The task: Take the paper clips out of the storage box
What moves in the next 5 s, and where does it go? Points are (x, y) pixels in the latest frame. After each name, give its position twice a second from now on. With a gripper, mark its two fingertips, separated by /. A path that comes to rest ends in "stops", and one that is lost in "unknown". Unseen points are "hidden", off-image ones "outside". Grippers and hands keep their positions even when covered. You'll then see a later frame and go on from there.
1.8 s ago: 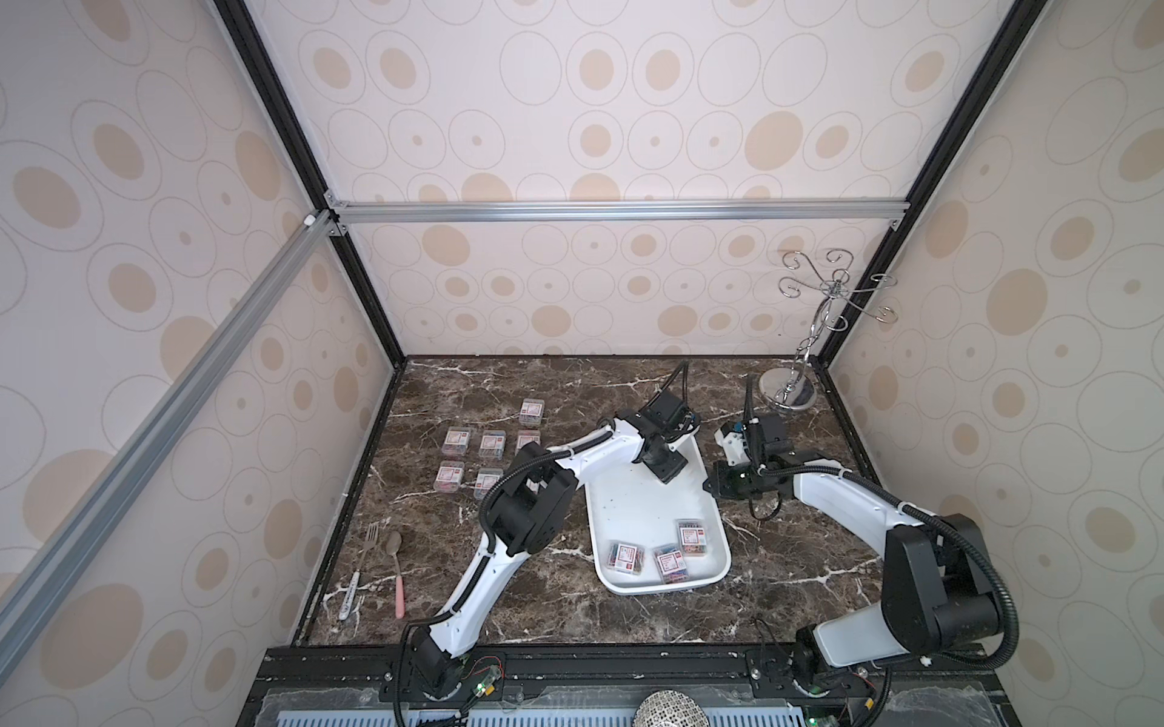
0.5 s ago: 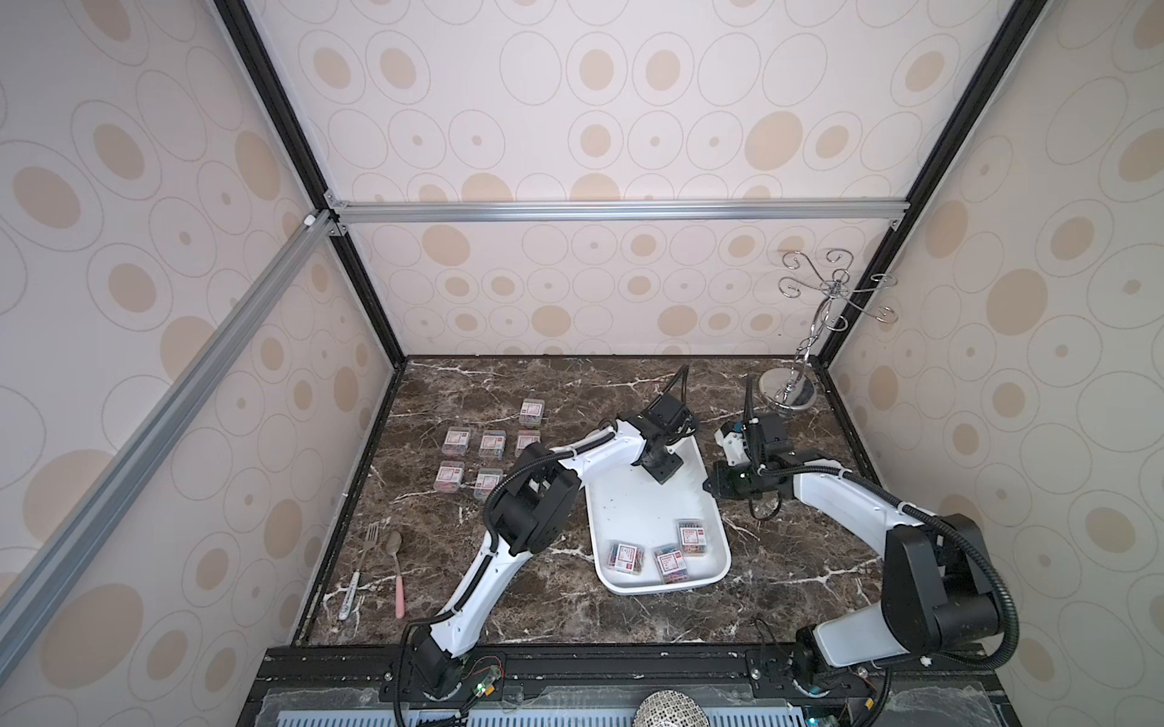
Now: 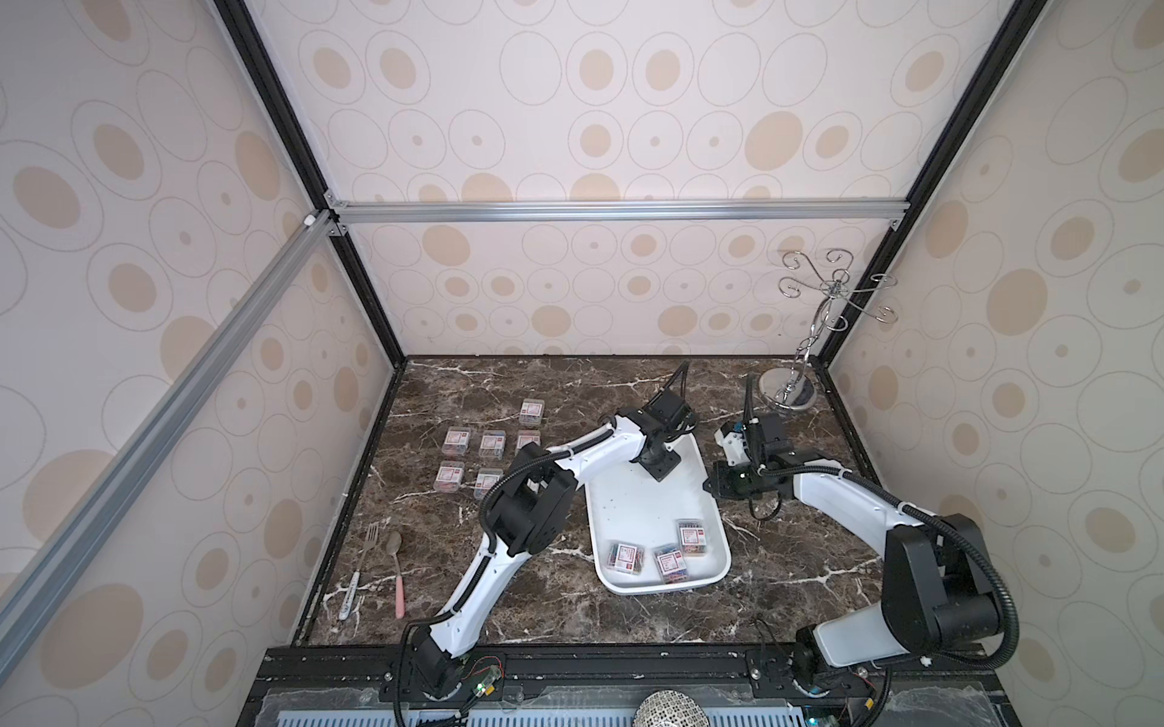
left gripper: (651, 453)/(666, 467) (650, 436)/(664, 450) (631, 419)/(647, 433) (594, 403)/(611, 413) (554, 394)/(573, 401) (523, 392)/(543, 396) (496, 392)/(516, 395) (487, 400)/(507, 403) stops

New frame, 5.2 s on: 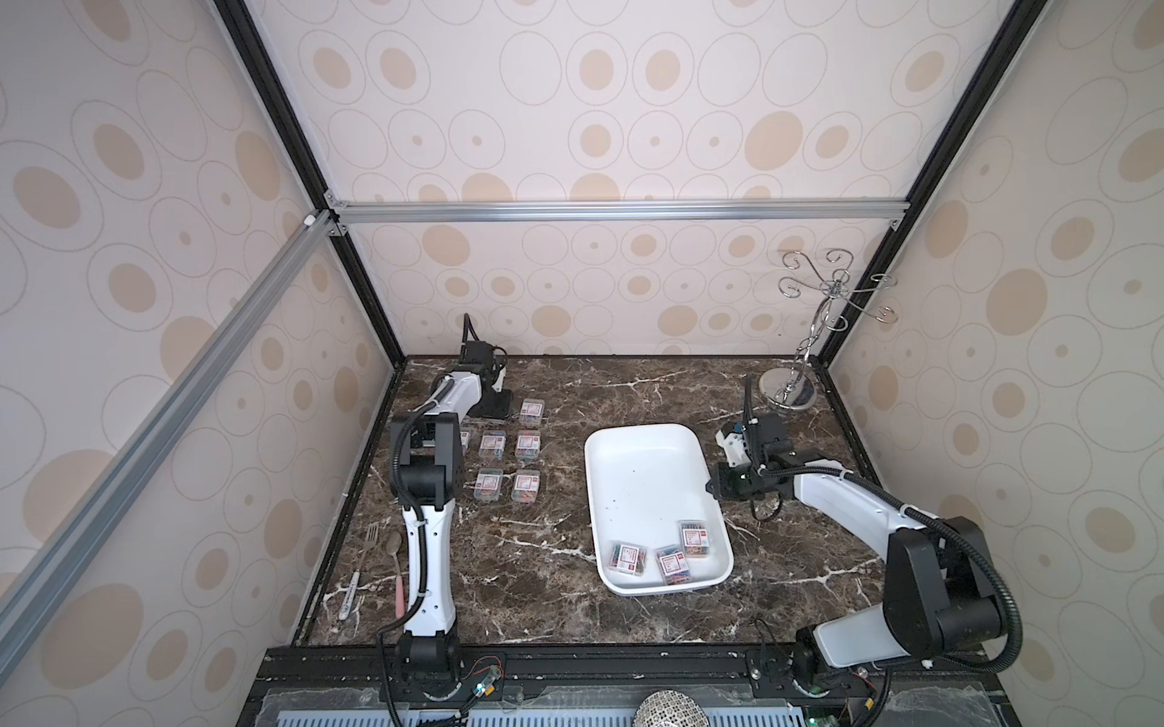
white storage box: (657, 509) (660, 514) (662, 516) (662, 516) (661, 514) (658, 504) (655, 479) (655, 465) stops
small paper clip box: (695, 538) (697, 543) (698, 545) (698, 545) (698, 543) (696, 530) (693, 499) (691, 482) (691, 482) (691, 482) (688, 470)
small paper clip box: (673, 563) (677, 569) (678, 571) (678, 571) (678, 568) (677, 557) (679, 525) (680, 507) (680, 507) (680, 507) (682, 497)
small paper clip box: (629, 558) (633, 564) (635, 567) (635, 567) (635, 565) (635, 553) (638, 528) (640, 514) stops
left gripper: (487, 407)/(509, 411) (486, 407)/(511, 411) (484, 398)/(510, 401) (480, 379)/(505, 384) (495, 374)/(515, 383) (535, 390)/(543, 408) (568, 409)/(566, 432) (580, 419)/(573, 443) stops
right gripper: (706, 485)/(713, 487) (710, 490)/(717, 492) (711, 493)/(718, 494) (711, 493)/(718, 494) (710, 490)/(718, 492) (706, 479)/(713, 481) (696, 446)/(705, 447) (713, 452)/(722, 452) (724, 478)/(734, 479) (718, 493)/(729, 495) (716, 478)/(725, 480)

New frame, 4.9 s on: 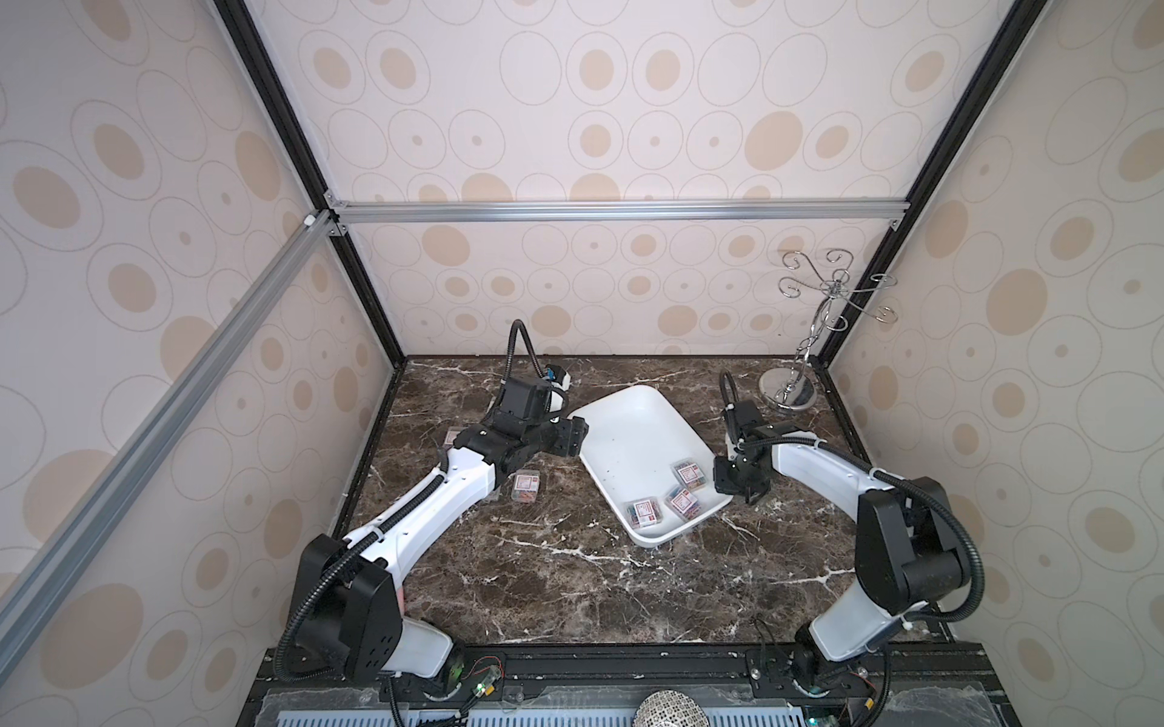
white storage box: (653, 463) (646, 453) (646, 453) (646, 453) (646, 453) (643, 464) (645, 476) (647, 485) stops
small paper clip box: (689, 474) (682, 451) (682, 451) (682, 451) (682, 451) (679, 455) (674, 459) (669, 462) stops
small paper clip box: (682, 502) (684, 478) stops
small paper clip box: (644, 513) (655, 496) (655, 496) (655, 496) (655, 496) (667, 505) (681, 511) (693, 516) stops
left gripper: (582, 427)/(573, 451) (580, 429)/(571, 453) (580, 432)/(571, 456) (580, 434)/(571, 458) (580, 434)/(571, 458) (585, 437)/(576, 461) (606, 443)/(598, 466) (624, 448)/(617, 471) stops
right gripper: (717, 485)/(726, 487) (713, 451)/(724, 453) (725, 461)/(736, 463) (719, 477)/(728, 480) (705, 483)/(714, 487) (710, 479)/(717, 482) (713, 473)/(720, 476) (712, 468)/(719, 470) (698, 464)/(706, 466) (684, 460)/(693, 463) (670, 458)/(679, 462)

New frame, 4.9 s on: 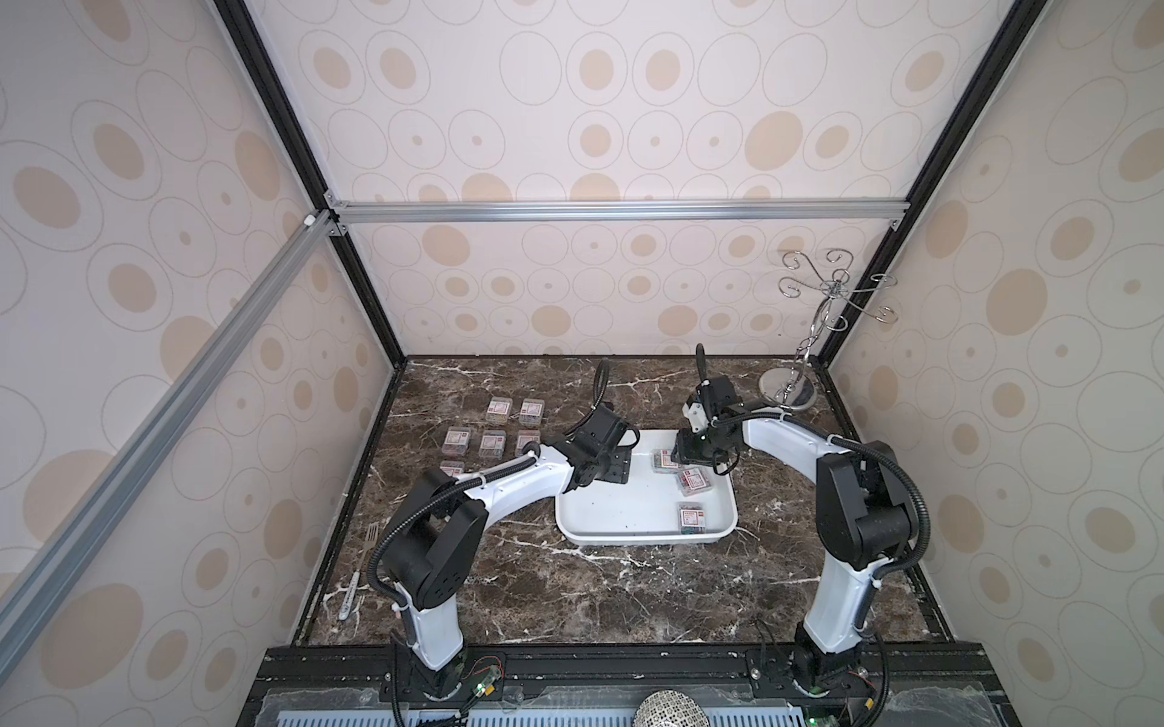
small paper clip box: (667, 462) (654, 462) (641, 463) (641, 465) (641, 466) (635, 467) hidden hidden hidden hidden hidden
right gripper: (673, 456)/(682, 460) (657, 466)/(666, 470) (641, 476)/(651, 480) (641, 468)/(649, 473) (639, 462)/(646, 468) (633, 472)/(640, 477) (643, 480)/(651, 484) (669, 476)/(677, 482) stops

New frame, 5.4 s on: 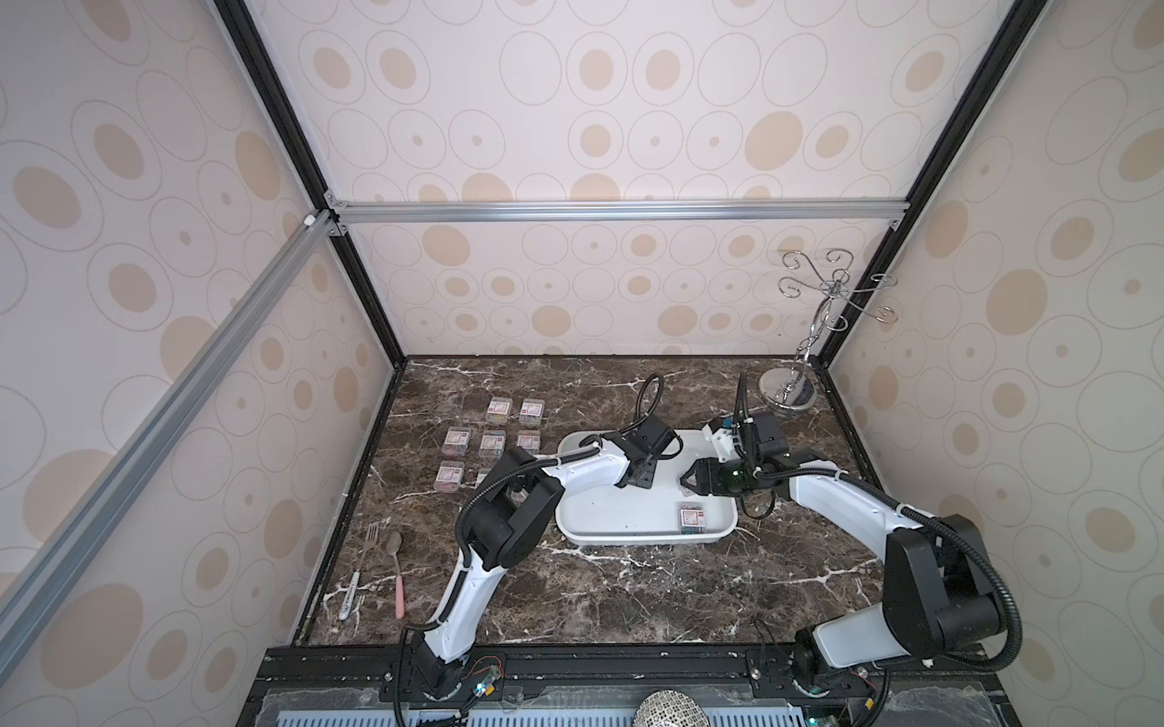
left gripper: (638, 462)/(635, 480) (638, 460)/(635, 478) (637, 441)/(633, 459) (606, 412)/(603, 428) (563, 386)/(560, 403) (534, 380)/(531, 397) (504, 374)/(502, 391) (483, 385)/(480, 401) (467, 393)/(463, 409) stops

